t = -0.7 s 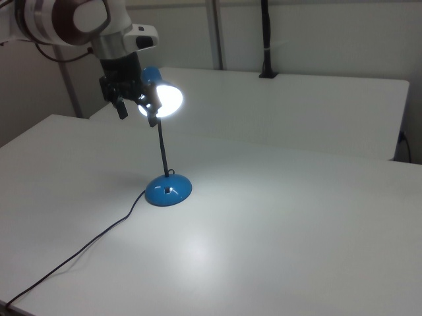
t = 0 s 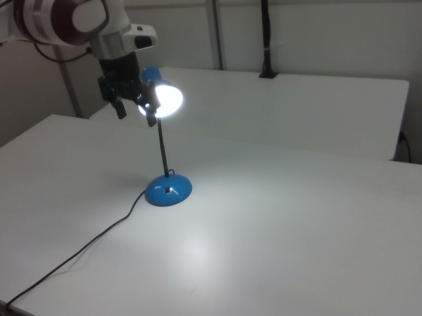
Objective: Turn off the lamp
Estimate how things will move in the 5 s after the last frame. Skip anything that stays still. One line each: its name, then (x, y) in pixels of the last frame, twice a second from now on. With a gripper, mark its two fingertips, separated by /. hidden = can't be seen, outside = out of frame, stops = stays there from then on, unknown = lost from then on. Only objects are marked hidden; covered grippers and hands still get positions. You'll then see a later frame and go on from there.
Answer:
gripper: (152, 124)/(125, 118) (153, 124)/(125, 118) (156, 131)/(125, 128) (156, 157)/(137, 155) (157, 169)/(156, 169) (166, 180)/(166, 179) (165, 188)/(164, 187) (165, 191)/(165, 191) (169, 190)/(169, 190) (169, 190)/(169, 190) (172, 193)/(171, 193)

